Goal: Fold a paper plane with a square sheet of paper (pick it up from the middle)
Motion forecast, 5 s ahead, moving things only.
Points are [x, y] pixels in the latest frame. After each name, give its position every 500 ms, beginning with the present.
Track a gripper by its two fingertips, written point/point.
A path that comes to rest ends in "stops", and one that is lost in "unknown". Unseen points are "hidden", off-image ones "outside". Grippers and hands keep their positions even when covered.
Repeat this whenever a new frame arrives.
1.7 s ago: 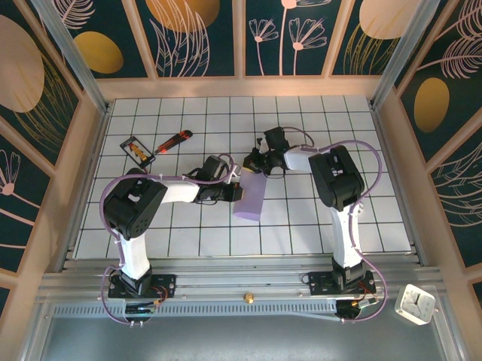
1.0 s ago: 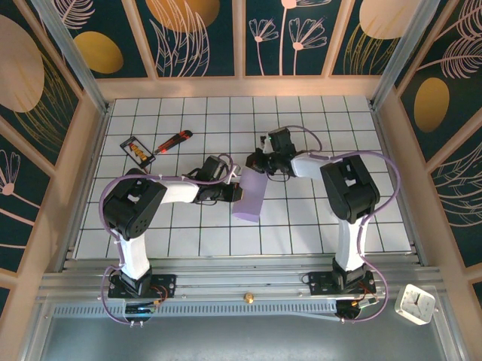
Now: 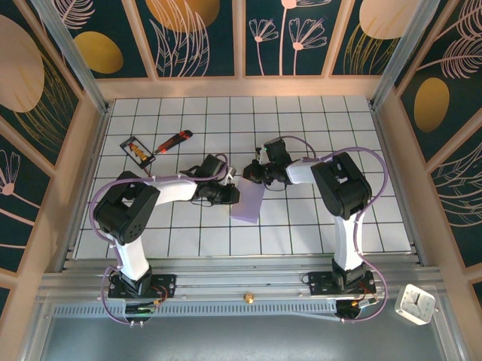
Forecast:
robot's left gripper: [235, 200]/[238, 200] [241, 187]/[241, 187] [240, 192]/[240, 192] [237, 202]/[238, 202] [235, 217]/[235, 217] [240, 209]/[241, 209] [237, 214]/[237, 214] [237, 221]/[237, 221] [236, 222]/[236, 222] [240, 190]/[244, 189] [246, 189]/[246, 189]
robot's right gripper: [244, 177]/[244, 177] [244, 177]/[244, 177] [244, 177]/[244, 177] [244, 177]/[244, 177] [244, 177]/[244, 177] [244, 177]/[244, 177] [244, 177]/[244, 177] [244, 177]/[244, 177] [243, 177]/[244, 177] [253, 171]/[254, 171] [253, 188]/[253, 188]

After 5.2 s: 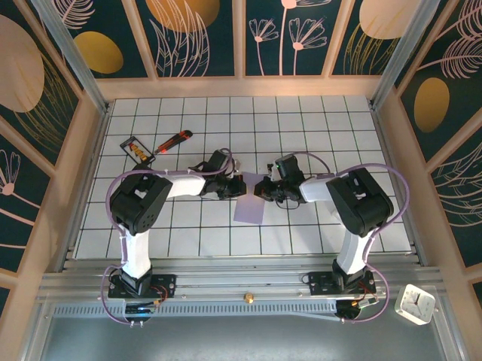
robot's left gripper: [245, 192]/[245, 192] [236, 189]/[236, 189] [244, 182]/[245, 182] [235, 184]/[237, 183] [248, 200]/[248, 200] [246, 206]/[246, 205] stops
robot's right gripper: [254, 193]/[254, 193] [255, 193]/[255, 193] [255, 193]/[255, 193] [256, 193]/[256, 193] [266, 191]/[270, 192] [266, 216]/[273, 218] [263, 218]/[270, 221] [262, 218]/[268, 220] [258, 214]/[264, 216] [257, 210]/[264, 213] [261, 204]/[266, 207]

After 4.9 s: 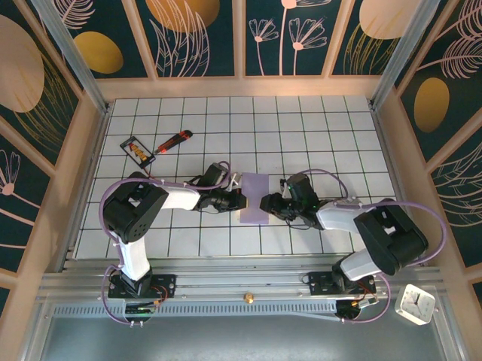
folded purple paper: [255, 199] [254, 199] [254, 199] [254, 199] [254, 199] [257, 202] [261, 209] stops
robot's left gripper: [246, 206]/[246, 206] [245, 205]/[247, 205] [246, 202]/[259, 209] [251, 208]/[263, 222] [258, 207]/[262, 212] [264, 213]/[264, 213] [270, 216]/[271, 217] [265, 218]/[266, 218] [262, 213]/[262, 213] [257, 211]/[257, 211] [253, 210]/[253, 210]
robot's right gripper: [260, 205]/[267, 209] [263, 201]/[264, 201] [262, 197]/[262, 198] [261, 198]/[261, 198] [261, 198]/[261, 198] [266, 191]/[271, 195] [272, 183]/[276, 185] [268, 193]/[269, 193] stops

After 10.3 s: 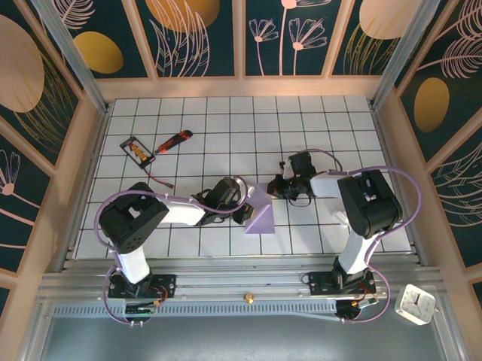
robot's right gripper: [267, 193]/[268, 193] [267, 193]/[268, 193] [267, 192]/[268, 193] [265, 191]/[268, 192] [273, 189]/[276, 190] [261, 224]/[261, 224] [249, 227]/[249, 227] [247, 227]/[248, 227] [245, 224]/[245, 224] [248, 227]/[248, 227] [248, 228]/[248, 228]

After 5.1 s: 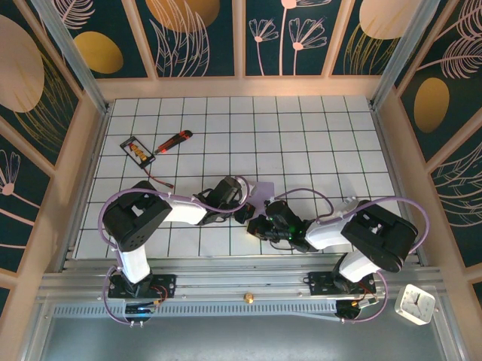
robot's right gripper: [248, 228]/[248, 228] [248, 233]/[248, 233] [253, 219]/[253, 220] [254, 222]/[255, 222] [252, 226]/[252, 226] [250, 235]/[250, 235] [256, 221]/[257, 222] [257, 225]/[257, 225] [249, 221]/[250, 222] [249, 227]/[249, 227] [252, 230]/[252, 230]

